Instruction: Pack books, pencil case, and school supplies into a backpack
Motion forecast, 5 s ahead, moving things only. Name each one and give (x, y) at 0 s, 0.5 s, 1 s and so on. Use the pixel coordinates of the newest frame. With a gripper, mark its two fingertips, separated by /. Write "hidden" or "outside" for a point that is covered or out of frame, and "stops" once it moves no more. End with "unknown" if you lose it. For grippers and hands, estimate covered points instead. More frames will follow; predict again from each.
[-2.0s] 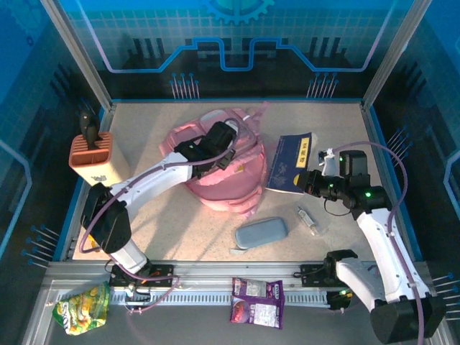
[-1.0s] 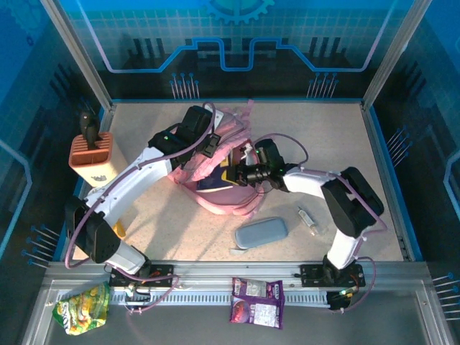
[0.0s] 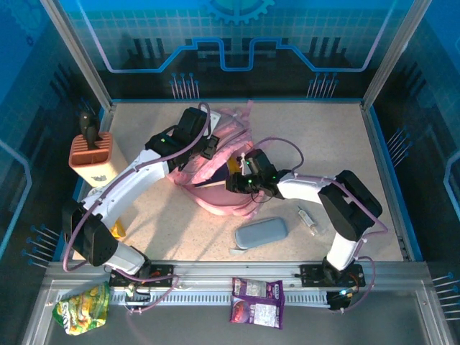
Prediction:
pink backpack: (216, 160) (216, 161) (212, 162) (211, 161) (210, 160) (211, 160) (210, 152) (211, 151) (215, 152) stops
robot's left gripper: (205, 137)/(206, 137) (208, 139)/(208, 139) (212, 161)/(222, 163) (177, 177)/(195, 174) (159, 193)/(169, 185) (166, 188)/(171, 182) (175, 180)/(175, 180) (201, 185)/(201, 185) (207, 188)/(207, 188) stops
robot's right gripper: (226, 183)/(230, 183) (237, 176)/(244, 177) (250, 186)/(261, 185) (235, 202)/(248, 199) (221, 219)/(234, 214) (219, 219)/(233, 215) (224, 198)/(240, 196) (244, 168)/(262, 168) (234, 205)/(249, 199) (220, 202)/(231, 197) (219, 194)/(228, 190)

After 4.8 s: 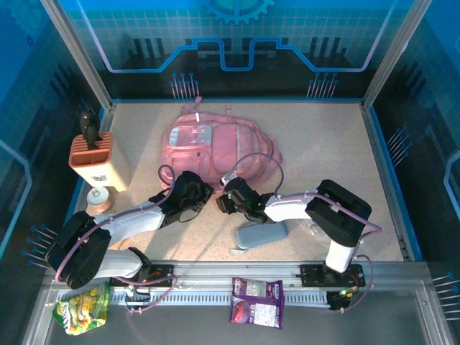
pink backpack: (218, 152) (218, 152) (220, 154) (220, 154) (222, 153) (232, 153) (234, 152) (233, 152) (233, 152) (229, 153) (222, 155)
robot's left gripper: (208, 187)/(208, 187) (208, 187)/(208, 187) (209, 187)/(209, 187) (205, 186)/(205, 186) (196, 183)/(196, 183) (192, 166)/(199, 161) (202, 190)/(213, 179) (218, 195)/(223, 183) (224, 188)/(224, 187) (209, 182)/(210, 182) (194, 177)/(194, 177)
robot's right gripper: (220, 196)/(230, 192) (222, 192)/(225, 191) (230, 194)/(230, 194) (251, 191)/(251, 191) (264, 187)/(264, 187) (240, 198)/(241, 198) (238, 200)/(238, 200) (236, 200)/(236, 200) (236, 201)/(236, 201) (246, 198)/(247, 198) (269, 188)/(269, 188)

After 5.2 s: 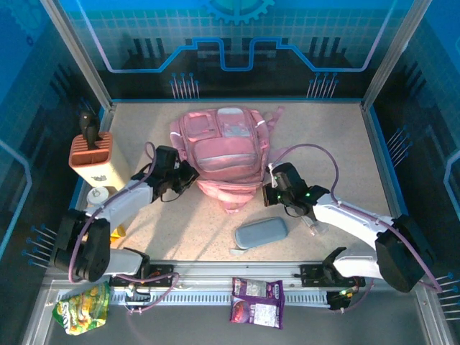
pink backpack: (222, 153) (229, 153) (233, 152) (233, 152) (232, 152) (228, 153) (223, 154) (220, 155) stops
robot's left gripper: (193, 173)/(193, 173) (186, 162)/(193, 156) (184, 180)/(196, 168) (207, 198)/(216, 184) (219, 194)/(223, 187) (214, 186)/(214, 186) (185, 184)/(185, 184) (179, 185)/(180, 184) (181, 187)/(191, 180) (210, 190)/(222, 184) (225, 189)/(236, 183)
robot's right gripper: (266, 187)/(266, 187) (242, 199)/(243, 199) (239, 200)/(239, 200) (238, 200)/(239, 200) (239, 199)/(240, 199) (242, 195)/(243, 195) (264, 182)/(265, 182) (264, 178)/(265, 178) (249, 158)/(265, 160) (248, 149)/(261, 155) (250, 153)/(260, 157)

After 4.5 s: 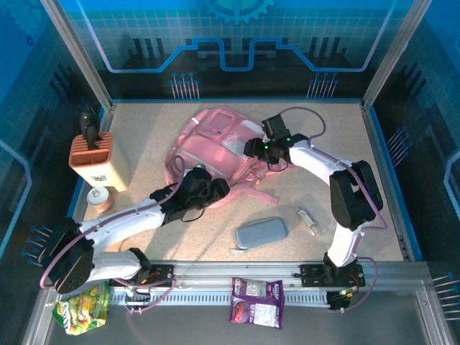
pink backpack: (217, 156) (217, 156) (217, 156) (216, 153) (215, 145) (215, 143) stops
robot's left gripper: (210, 190)/(222, 184) (225, 189)/(236, 183) (220, 200)/(229, 194) (210, 197)/(217, 192) (188, 178)/(199, 173) (190, 175)/(202, 169) (210, 175)/(219, 169) (189, 174)/(197, 167) (189, 174)/(198, 167) (189, 174)/(198, 167) (195, 178)/(205, 171)
robot's right gripper: (248, 149)/(261, 154) (250, 153)/(260, 157) (250, 153)/(255, 155) (252, 153)/(253, 153) (248, 146)/(249, 147) (248, 148)/(256, 151) (237, 146)/(252, 142) (225, 155)/(242, 144) (219, 151)/(235, 140) (222, 151)/(229, 147) (223, 144)/(223, 144)

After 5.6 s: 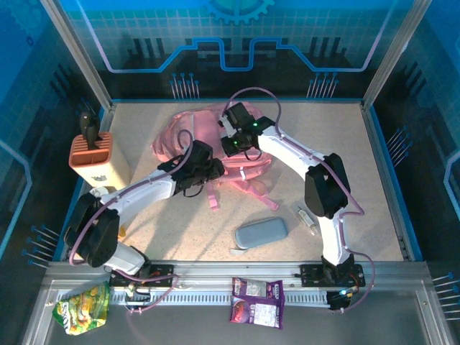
robot's left gripper: (204, 170)/(216, 166) (207, 166)/(217, 162) (198, 167)/(208, 162) (198, 168)/(208, 163) (201, 166)/(211, 161) (210, 158)/(220, 156) (211, 155)/(220, 153) (217, 158)/(227, 156) (215, 151)/(220, 150) (212, 153)/(215, 152) (202, 153)/(213, 152)
robot's right gripper: (227, 146)/(229, 146) (231, 161)/(243, 147) (236, 166)/(242, 144) (236, 159)/(239, 144) (236, 144)/(236, 144) stops

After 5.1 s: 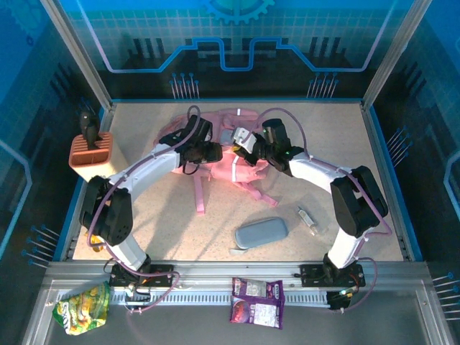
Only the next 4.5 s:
pink backpack: (213, 144) (213, 144) (214, 144) (215, 145) (214, 146) (215, 147) (217, 149) (218, 149) (223, 142) (223, 142)
robot's left gripper: (202, 152)/(213, 152) (203, 150)/(209, 150) (207, 149)/(207, 149) (200, 150)/(201, 150) (199, 152)/(199, 152) (181, 157)/(181, 157) (180, 159)/(180, 159) (183, 162)/(183, 162) (207, 169)/(207, 169) (205, 170)/(210, 169)
robot's right gripper: (234, 145)/(234, 144) (235, 144)/(235, 144) (235, 144)/(235, 143) (234, 145)/(234, 145) (234, 147)/(234, 146) (235, 148)/(235, 147) (229, 147)/(241, 135) (225, 167)/(238, 170) (241, 139)/(258, 145) (225, 158)/(236, 166)

